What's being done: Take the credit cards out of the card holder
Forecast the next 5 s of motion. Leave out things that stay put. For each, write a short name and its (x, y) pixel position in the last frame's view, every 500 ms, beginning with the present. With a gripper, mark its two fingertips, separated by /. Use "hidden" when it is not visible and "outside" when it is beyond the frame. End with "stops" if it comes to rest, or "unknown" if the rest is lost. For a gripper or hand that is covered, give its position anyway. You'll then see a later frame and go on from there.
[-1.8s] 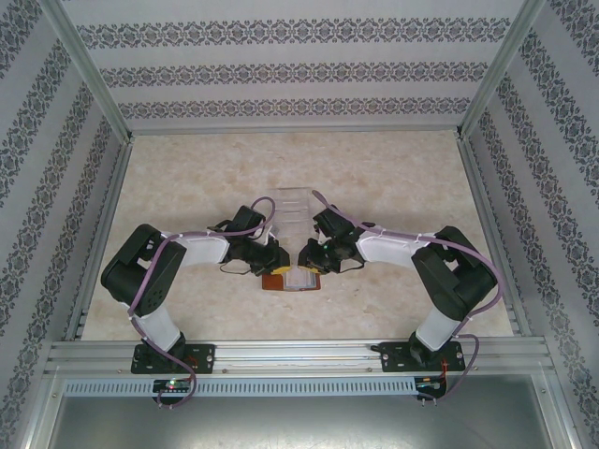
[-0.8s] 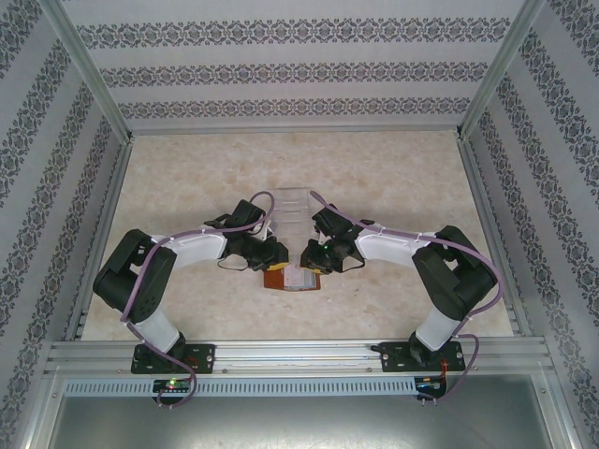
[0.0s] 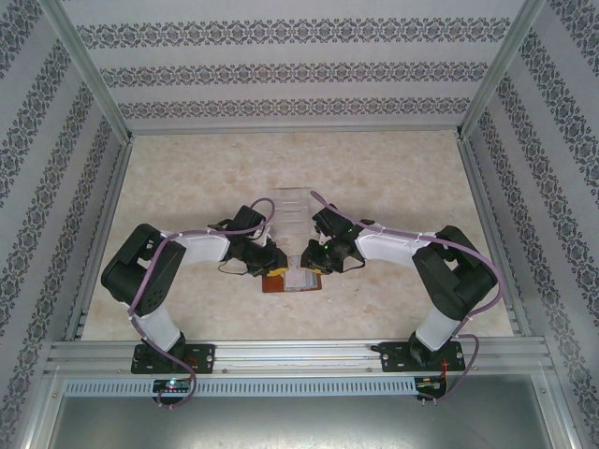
pale pink credit card: (295, 272) (294, 272) (293, 272) (286, 272) (282, 272) (283, 273) (283, 272) (281, 266) (281, 252) (286, 232) (293, 211)
robot's left gripper: (284, 271)/(288, 269) (289, 270)/(291, 269) (285, 270)/(286, 270) (273, 269)/(274, 268) (274, 270)/(277, 270) (278, 272)/(281, 271) (281, 275)/(281, 275) (278, 265)/(278, 265) (281, 248)/(281, 248) (277, 233)/(277, 234) (284, 208)/(284, 208)
robot's right gripper: (304, 267)/(311, 269) (304, 267)/(311, 269) (306, 267)/(312, 269) (306, 267)/(312, 269) (309, 268)/(315, 270) (309, 269)/(315, 271) (310, 268)/(317, 270) (316, 263)/(323, 265) (324, 256)/(331, 258) (329, 249)/(337, 252) (337, 241)/(344, 244)

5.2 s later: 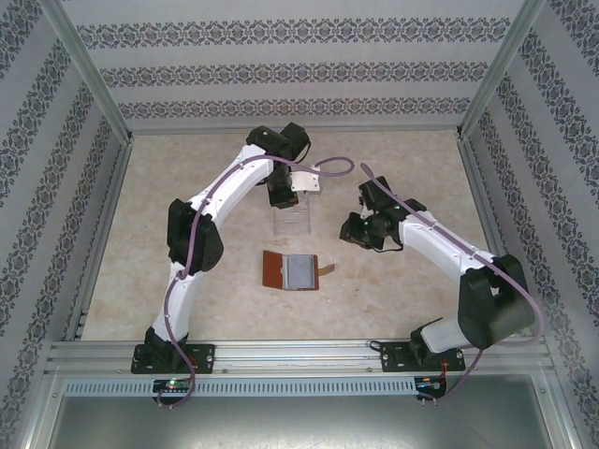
pale pink credit card: (294, 206) (293, 210) (291, 218) (292, 222) stops
robot's left gripper: (286, 205)/(286, 205) (288, 211)/(288, 211) (287, 219)/(287, 219) (289, 222)/(289, 223) (286, 217)/(286, 220) (287, 210)/(287, 212) (288, 211)/(288, 213) (291, 208)/(291, 209) (287, 212)/(287, 212) stops
robot's right gripper: (344, 237)/(351, 240) (361, 235)/(369, 239) (364, 242)/(371, 246) (365, 245)/(372, 249) (364, 244)/(372, 248) (364, 244)/(372, 248) (364, 244)/(372, 248) (363, 244)/(370, 248) (359, 244)/(366, 248) stops

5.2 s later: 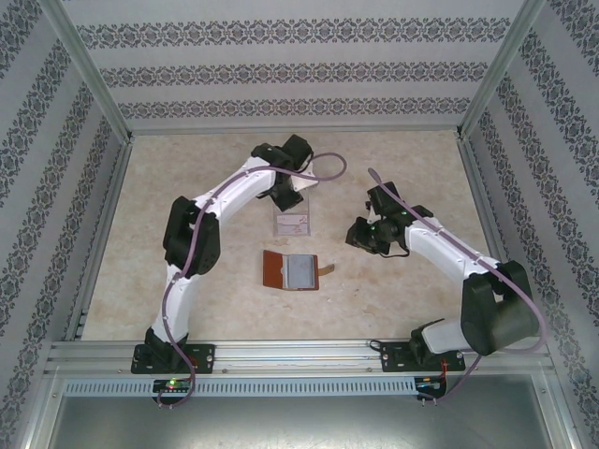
robot's left gripper: (284, 202)/(285, 202) (273, 198)/(274, 198) (266, 212)/(266, 212) (284, 221)/(284, 221) (299, 257)/(302, 256) (303, 268)/(309, 267) (287, 268)/(299, 267) (276, 268)/(292, 267) (284, 262)/(297, 261) (296, 267)/(311, 265) (285, 268)/(302, 267)
robot's right gripper: (349, 242)/(356, 245) (320, 249)/(327, 252) (314, 263)/(322, 265) (324, 270)/(332, 271) stops

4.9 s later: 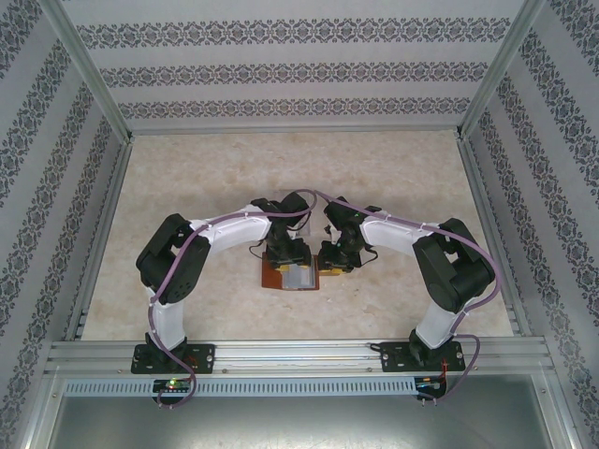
robot's left gripper: (288, 269)/(305, 267) (280, 269)/(297, 269) (280, 265)/(285, 265) (273, 270)/(274, 270) (270, 265)/(270, 265) (257, 258)/(263, 258) (271, 255)/(274, 255) (281, 257)/(283, 257) (283, 261)/(286, 260) (288, 260)/(291, 259) (290, 262)/(293, 261)
robot's right gripper: (323, 270)/(333, 271) (323, 270)/(333, 271) (323, 270)/(333, 271) (323, 270)/(334, 271) (323, 270)/(333, 271) (327, 271)/(337, 272) (307, 261)/(316, 263) (304, 265)/(313, 267) (313, 267)/(322, 268) (319, 264)/(329, 264) (306, 259)/(315, 262)

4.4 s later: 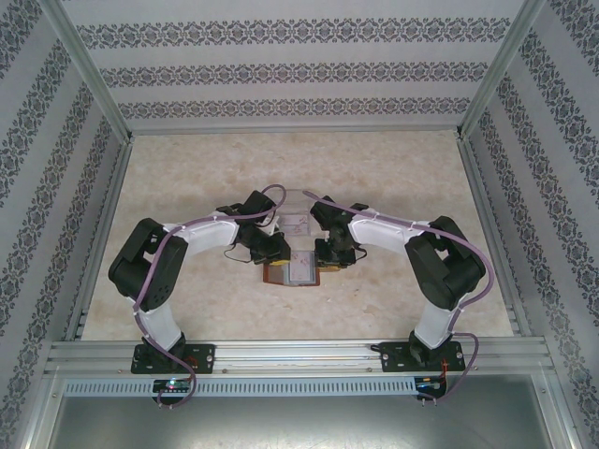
robot's right gripper: (322, 265)/(331, 266) (307, 258)/(317, 260) (303, 260)/(313, 262) (304, 256)/(314, 259) (302, 257)/(311, 259) (303, 261)/(311, 264) stops

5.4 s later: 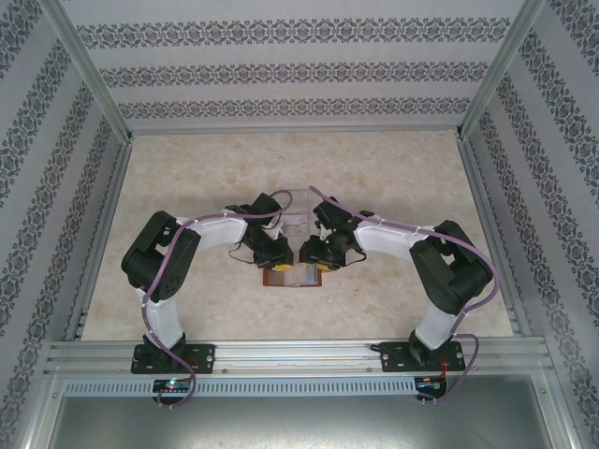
pale pink credit card: (297, 268) (297, 268) (297, 268) (297, 268) (296, 268) (291, 268) (285, 268) stops
robot's left gripper: (288, 268)/(292, 267) (286, 264)/(290, 263) (285, 267)/(291, 266) (288, 269)/(293, 266) (288, 265)/(290, 264) (282, 264)/(282, 264) (280, 263)/(280, 263) (277, 263)/(277, 263) (274, 259)/(275, 259) (275, 260)/(275, 260) (278, 263)/(280, 262)

